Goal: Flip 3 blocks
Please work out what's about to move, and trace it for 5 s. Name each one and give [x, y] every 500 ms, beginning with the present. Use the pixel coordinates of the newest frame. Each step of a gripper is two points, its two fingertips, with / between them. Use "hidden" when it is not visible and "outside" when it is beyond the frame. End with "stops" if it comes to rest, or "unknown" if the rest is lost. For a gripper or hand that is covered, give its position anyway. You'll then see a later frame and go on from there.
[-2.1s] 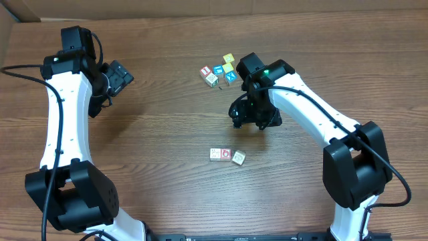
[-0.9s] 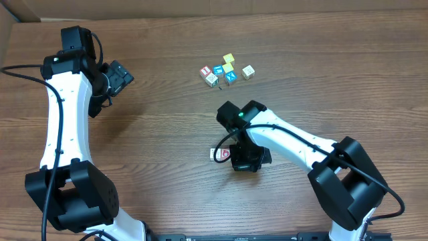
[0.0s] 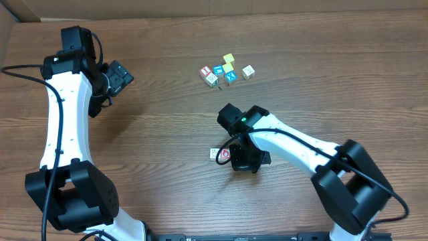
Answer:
cream picture block: hidden [243, 157] [243, 157] [241, 157] [240, 156] [240, 156] [237, 155] [234, 155] stops
robot's right gripper: [247, 169]/[247, 169] [253, 154]/[253, 154] [253, 168]/[253, 168] [248, 165]/[248, 165] [248, 168]/[248, 168] [247, 157]/[247, 157] [246, 154]/[246, 154] [242, 153]/[242, 153] [240, 152]/[244, 153] stops

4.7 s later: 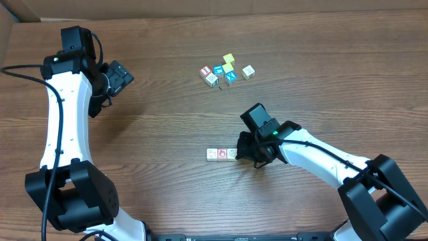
robot's left gripper: [102, 107]/[126, 83] [102, 107]/[126, 83] [102, 107]/[126, 83] [102, 107]/[126, 83] [102, 107]/[126, 83] [102, 107]/[126, 83] [105, 118]/[130, 94] [157, 130]/[157, 130] [192, 148]/[192, 148] [198, 157]/[198, 157] [198, 155]/[198, 155]
robot's right gripper: [240, 152]/[245, 153] [239, 152]/[247, 154] [239, 151]/[248, 153] [238, 151]/[248, 154] [238, 152]/[249, 154] [237, 151]/[253, 155] [241, 151]/[255, 154] [248, 152]/[248, 152] [249, 147]/[249, 147] [246, 150]/[246, 150] [243, 152]/[243, 152]

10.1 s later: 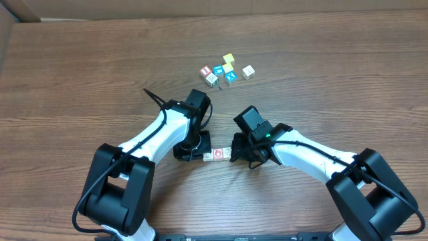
white picture block: [208, 155] [208, 155] [208, 155] [208, 155] [207, 155] [207, 155] [207, 155] [209, 153] [210, 147] [212, 138] [214, 131]
red letter block: [218, 155] [218, 155] [218, 154] [218, 154] [217, 154] [217, 154] [217, 154] [219, 153] [219, 149] [220, 142] [220, 138]
cream picture block: [227, 153] [227, 153] [227, 153] [227, 153] [227, 153] [227, 153] [227, 153] [228, 153] [229, 151] [228, 147] [227, 144]
robot's left gripper: [198, 158]/[198, 158] [198, 158]/[198, 158] [198, 157]/[198, 157] [198, 157]/[198, 157] [198, 157]/[198, 157] [198, 157]/[198, 157] [198, 157]/[199, 157] [200, 152]/[200, 152] [201, 144]/[201, 144] [204, 133]/[204, 133] [207, 125]/[207, 124]

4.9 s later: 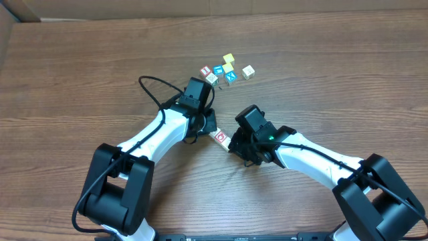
robot's left gripper: [206, 126]/[207, 126] [208, 123]/[208, 123] [208, 123]/[208, 123] [208, 123]/[208, 123] [196, 92]/[196, 92] [200, 100]/[200, 100] [208, 111]/[208, 111] [208, 115]/[208, 115] [211, 119]/[211, 119] [210, 120]/[210, 120] [206, 119]/[206, 119]

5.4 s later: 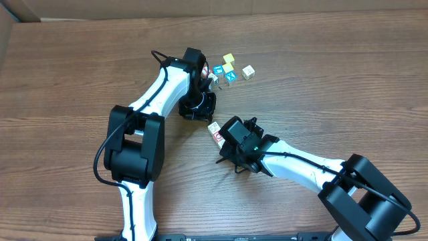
robot's left gripper: [209, 120]/[209, 120] [213, 120]/[213, 120] [216, 119]/[216, 119] [220, 119]/[221, 119] [218, 100]/[218, 100] [173, 80]/[173, 80] [108, 100]/[121, 89] [117, 122]/[142, 103] [134, 118]/[145, 110] [156, 105]/[157, 105] [181, 92]/[181, 92]
robot's right gripper: [230, 152]/[230, 152] [230, 152]/[230, 152] [228, 152]/[228, 152] [226, 151]/[226, 151] [227, 154]/[227, 154] [225, 130]/[243, 132] [202, 123]/[227, 119] [204, 120]/[224, 121] [201, 123]/[219, 123] [199, 129]/[219, 127] [204, 121]/[225, 119]

